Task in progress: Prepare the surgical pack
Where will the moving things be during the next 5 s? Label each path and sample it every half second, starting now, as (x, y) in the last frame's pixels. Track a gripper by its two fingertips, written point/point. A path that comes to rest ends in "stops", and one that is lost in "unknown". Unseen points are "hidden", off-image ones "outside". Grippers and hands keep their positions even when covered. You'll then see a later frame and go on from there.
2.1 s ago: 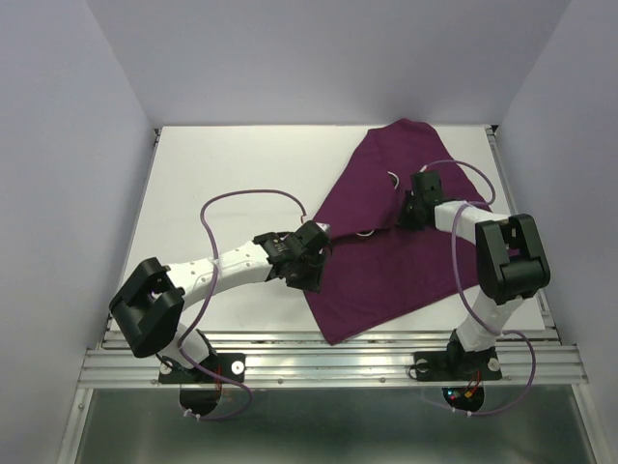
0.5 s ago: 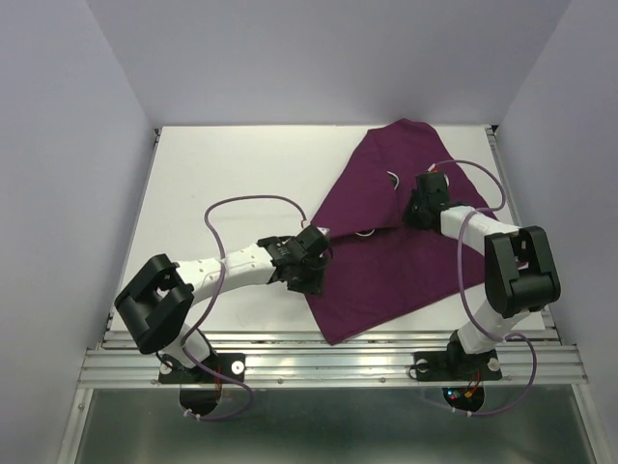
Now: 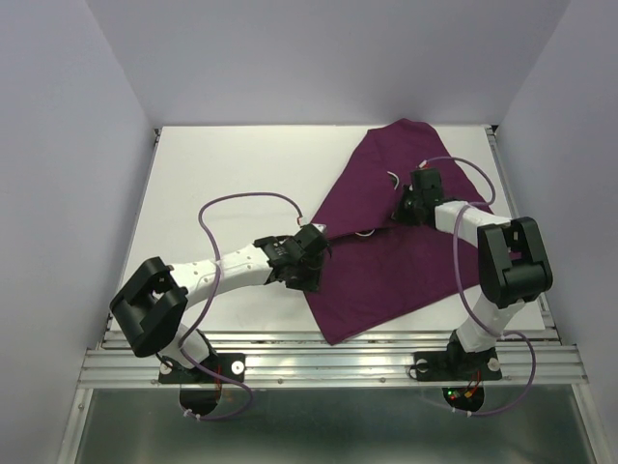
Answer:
purple surgical drape: (402, 232) (402, 232) (402, 232) (402, 232) (403, 231) (414, 214) (421, 204) stops
left gripper: (306, 289)/(318, 291) (306, 289)/(318, 291) (310, 294)/(323, 295) (309, 302)/(323, 304) (317, 301)/(326, 303) (343, 249)/(349, 250) (368, 206)/(374, 205) (372, 193)/(378, 192) (374, 192)/(380, 191) (381, 199)/(387, 197) (383, 199)/(393, 197)
right gripper: (391, 218)/(397, 221) (389, 212)/(395, 216) (387, 214)/(393, 218) (387, 214)/(393, 218) (387, 214)/(393, 218) (387, 214)/(393, 219) (392, 209)/(398, 216) (398, 203)/(402, 211) (404, 210)/(409, 217) (412, 224)/(417, 231) (415, 232)/(425, 242)

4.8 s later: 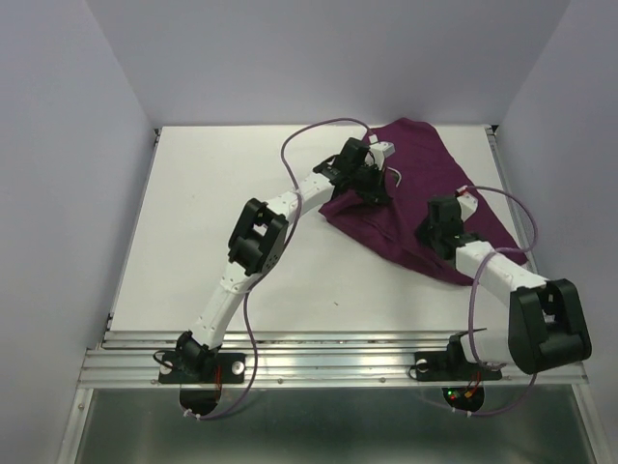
left gripper: (384, 203)/(390, 201) (382, 192)/(397, 191) (352, 172)/(367, 168) (329, 207)/(338, 204) (331, 215)/(338, 213) (334, 194)/(341, 192) (320, 194)/(327, 193) (322, 210)/(329, 209) (324, 219)/(330, 218) (323, 214)/(329, 212) (318, 208)/(324, 207)
right gripper: (416, 233)/(423, 241) (413, 231)/(429, 243) (397, 239)/(411, 249) (387, 244)/(395, 248) (390, 246)/(397, 249) (403, 229)/(408, 235) (398, 220)/(405, 227) (382, 226)/(390, 231) (373, 227)/(380, 232) (382, 218)/(388, 223) (398, 205)/(403, 210)

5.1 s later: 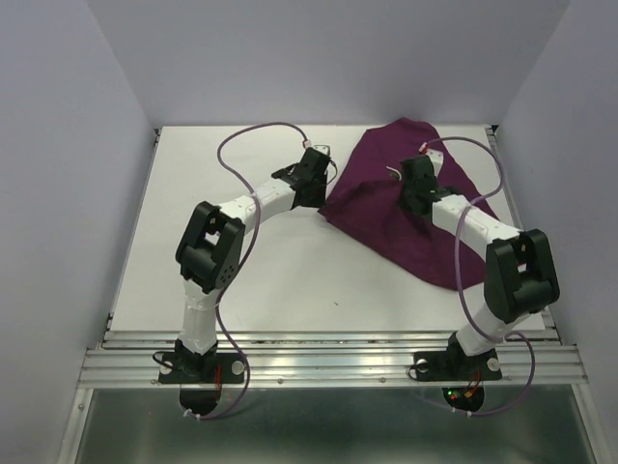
purple surgical drape: (421, 205) (421, 205) (421, 205) (421, 205) (421, 205) (421, 205) (421, 205) (421, 205) (422, 205) (418, 205) (405, 205)
metal instrument tray: (368, 196) (368, 196) (368, 196) (368, 196) (368, 196) (368, 196) (368, 196) (368, 196) (372, 198) (374, 202) (366, 212)
left gripper: (318, 207)/(323, 206) (321, 211)/(328, 209) (335, 215)/(341, 214) (329, 209)/(335, 208) (326, 199)/(333, 198) (319, 187)/(326, 185) (299, 167)/(306, 165) (309, 182)/(315, 181) (333, 192)/(339, 191) (334, 203)/(341, 201) (329, 224)/(335, 223)
right gripper: (400, 203)/(406, 209) (397, 206)/(404, 211) (398, 223)/(405, 228) (402, 249)/(409, 255) (406, 250)/(412, 257) (411, 246)/(418, 253) (417, 229)/(424, 236) (403, 212)/(410, 219) (400, 210)/(407, 217) (399, 210)/(406, 217) (395, 218)/(402, 224)

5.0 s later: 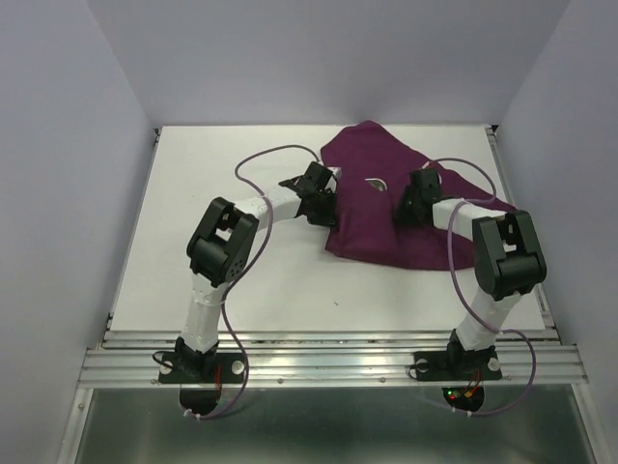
purple surgical drape: (404, 205) (397, 213) (390, 222) stops
metal instrument tray: (365, 213) (359, 221) (353, 230) stops
left gripper: (328, 225)/(335, 224) (315, 229)/(322, 227) (301, 232)/(309, 230) (323, 257)/(331, 255) (320, 256)/(325, 255) (318, 254)/(323, 253) (318, 249)/(324, 248) (318, 245)/(324, 243) (314, 239)/(321, 237) (303, 234)/(311, 233) (316, 246)/(325, 244)
right gripper: (395, 218)/(402, 224) (396, 223)/(403, 228) (398, 227)/(405, 232) (394, 226)/(404, 231) (382, 215)/(398, 218) (382, 213)/(396, 216) (386, 211)/(397, 214) (390, 210)/(397, 213) stops

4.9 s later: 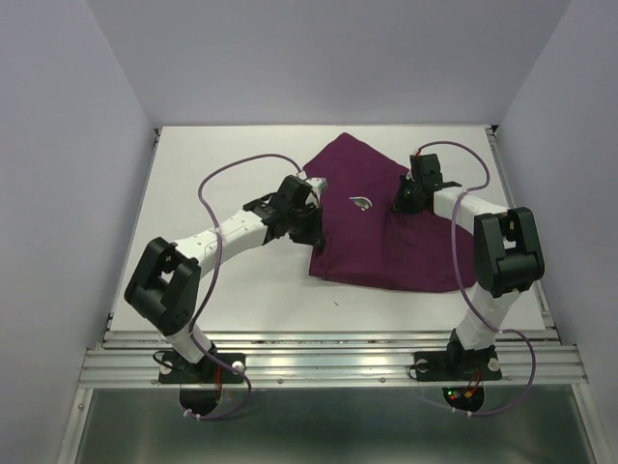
purple surgical drape: (389, 223) (389, 223) (389, 223) (390, 223) (390, 221) (390, 221) (390, 221) (390, 221) (390, 222) (389, 230) (389, 237)
metal instrument tray: (351, 232) (351, 232) (351, 232) (351, 231) (351, 229) (351, 229) (351, 229) (351, 229) (351, 231) (352, 242) (354, 249)
left gripper: (316, 245)/(323, 243) (317, 250)/(329, 251) (316, 250)/(327, 251) (312, 249)/(319, 248) (306, 239)/(312, 237) (304, 222)/(311, 220) (304, 206)/(312, 204) (323, 186)/(330, 184) (325, 196)/(332, 194) (324, 208)/(331, 206) (323, 201)/(330, 200)
right gripper: (392, 209)/(398, 212) (392, 209)/(398, 212) (392, 210)/(398, 213) (393, 209)/(398, 213) (393, 203)/(399, 207) (392, 189)/(400, 193) (389, 175)/(399, 180) (359, 177)/(367, 181) (361, 185)/(368, 188) (361, 203)/(368, 208) (366, 200)/(373, 205)

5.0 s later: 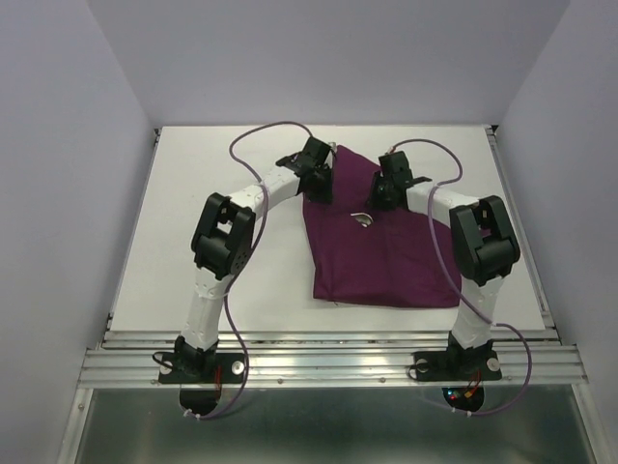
purple surgical drape: (389, 237) (389, 237) (389, 236) (389, 235) (389, 234) (392, 242) (397, 250) (400, 254) (401, 255) (404, 258) (405, 259)
left gripper: (324, 203)/(331, 202) (298, 169)/(306, 167) (299, 172)/(306, 171) (297, 179)/(304, 177) (295, 180)/(301, 179) (285, 173)/(293, 171) (282, 177)/(290, 175) (283, 187)/(292, 184) (285, 191)/(293, 188) (286, 190)/(294, 188) (297, 210)/(310, 208)
right gripper: (368, 204)/(375, 209) (336, 139)/(355, 144) (339, 151)/(354, 156) (345, 151)/(354, 156) (352, 149)/(357, 152) (359, 173)/(364, 177) (373, 211)/(378, 215) (384, 230)/(389, 235) (395, 237)/(400, 242) (403, 246)/(408, 252) (399, 258)/(416, 267)

